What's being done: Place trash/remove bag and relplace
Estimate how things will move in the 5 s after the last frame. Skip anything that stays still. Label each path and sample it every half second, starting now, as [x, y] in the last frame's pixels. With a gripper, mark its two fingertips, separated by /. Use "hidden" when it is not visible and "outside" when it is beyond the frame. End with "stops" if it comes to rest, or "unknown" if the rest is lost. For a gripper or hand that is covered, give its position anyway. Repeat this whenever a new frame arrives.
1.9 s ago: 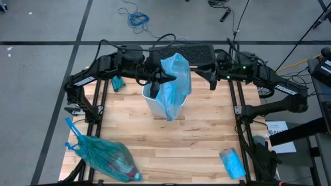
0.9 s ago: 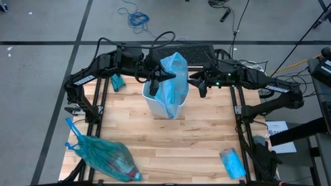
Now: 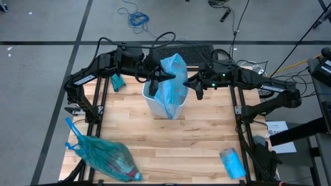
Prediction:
light blue trash bag: [172, 85] [172, 88] [173, 89] [173, 89] [173, 89] [173, 90] [173, 90] [173, 91] [174, 92] [175, 93] [176, 94]
white plastic bin: [165, 97] [165, 97] [165, 97] [165, 97] [165, 97] [165, 97] [165, 97] [165, 97] [165, 97] [169, 96] [172, 95]
robot's left gripper: [174, 76]/[174, 76] [171, 81]/[171, 81] [167, 86]/[167, 86] [167, 83]/[166, 89] [161, 82]/[161, 89] [155, 66]/[156, 74] [156, 62]/[156, 62] [160, 72]/[160, 72] [163, 81]/[163, 81] [165, 88]/[165, 88] [163, 79]/[163, 79]
robot's right gripper: [183, 83]/[184, 82] [191, 86]/[191, 86] [193, 85]/[193, 85] [192, 85]/[192, 85] [192, 84]/[192, 84] [192, 84]/[192, 84] [192, 84]/[192, 84] [192, 84]/[192, 84] [191, 83]/[191, 83] [183, 89]/[183, 89] [180, 90]/[180, 90]

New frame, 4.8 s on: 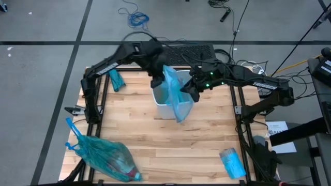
light blue trash bag: [176, 94] [176, 94] [176, 92] [177, 92] [177, 91] [177, 89] [176, 86] [174, 84] stops
robot's left gripper: [166, 82]/[166, 82] [160, 80]/[160, 80] [164, 83]/[165, 86] [170, 84]/[174, 89] [175, 91]/[178, 94] [168, 92]/[168, 92] [155, 85]/[155, 85] [150, 81]/[150, 81] [148, 77]/[148, 77] [150, 79]/[150, 79] [151, 82]/[151, 82]
robot's right gripper: [180, 90]/[180, 90] [180, 90]/[180, 90] [181, 87]/[181, 87] [182, 89]/[182, 89] [184, 90]/[184, 90] [193, 79]/[193, 79] [196, 77]/[196, 77] [198, 74]/[198, 74] stops

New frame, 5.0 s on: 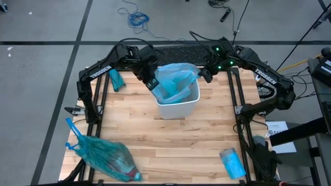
robot's left gripper: [151, 82]/[151, 82] [151, 82]/[151, 82] [152, 80]/[152, 80] [152, 80]/[152, 80] [151, 80]/[151, 80] [151, 81]/[151, 81] [151, 84]/[151, 84] [150, 88]/[150, 88] [155, 89]/[155, 89] [151, 78]/[151, 78] [154, 75]/[154, 75]
robot's right gripper: [198, 74]/[198, 74] [199, 76]/[200, 75] [202, 69]/[203, 68] [198, 69]/[200, 66] [193, 66]/[195, 64] [194, 65]/[194, 64] [195, 69]/[195, 69] [194, 69]/[194, 69] [196, 63]/[197, 62] stops

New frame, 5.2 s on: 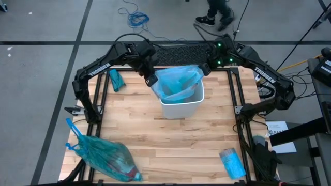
robot's left gripper: [154, 78]/[154, 78] [154, 82]/[154, 82] [154, 82]/[154, 82] [154, 82]/[154, 82] [154, 82]/[154, 82] [155, 82]/[155, 82] [153, 77]/[154, 79] [158, 74]/[159, 77] [158, 73]/[159, 75] [159, 72]/[160, 75] [160, 76]/[161, 78]
robot's right gripper: [198, 67]/[198, 67] [200, 70]/[201, 70] [200, 72]/[202, 70] [196, 89]/[195, 84] [191, 93]/[191, 88] [193, 92]/[193, 92] [193, 92]/[193, 92] [192, 91]/[192, 91] [192, 91]/[192, 91] [192, 91]/[192, 91] [196, 93]/[196, 93]

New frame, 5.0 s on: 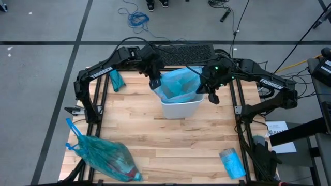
robot's left gripper: [160, 76]/[161, 78] [160, 76]/[161, 78] [161, 76]/[162, 78] [161, 76]/[162, 78] [160, 75]/[161, 77] [160, 75]/[161, 78] [166, 95]/[166, 98] [169, 102]/[168, 105] stops
robot's right gripper: [196, 93]/[196, 93] [203, 96]/[203, 96] [202, 104]/[202, 104] [196, 110]/[196, 110] [193, 109]/[193, 109] [192, 108]/[192, 108] [191, 107]/[191, 107] [192, 106]/[192, 106] [192, 105]/[192, 105] [196, 90]/[196, 88] [196, 70]/[198, 67]

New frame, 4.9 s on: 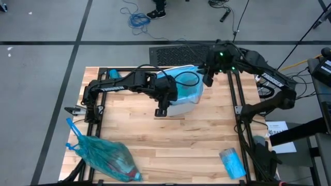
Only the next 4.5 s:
robot's left gripper: [171, 101]/[171, 105] [171, 102]/[171, 105] [171, 102]/[170, 105] [164, 105]/[163, 108] stops
robot's right gripper: [196, 72]/[198, 69] [194, 71]/[195, 68] [189, 75]/[191, 72] [193, 72]/[194, 69] [194, 71]/[194, 69] [193, 72]/[195, 69] [192, 71]/[192, 70] [192, 66]/[192, 66] [191, 77]/[191, 77] [192, 78]/[192, 78]

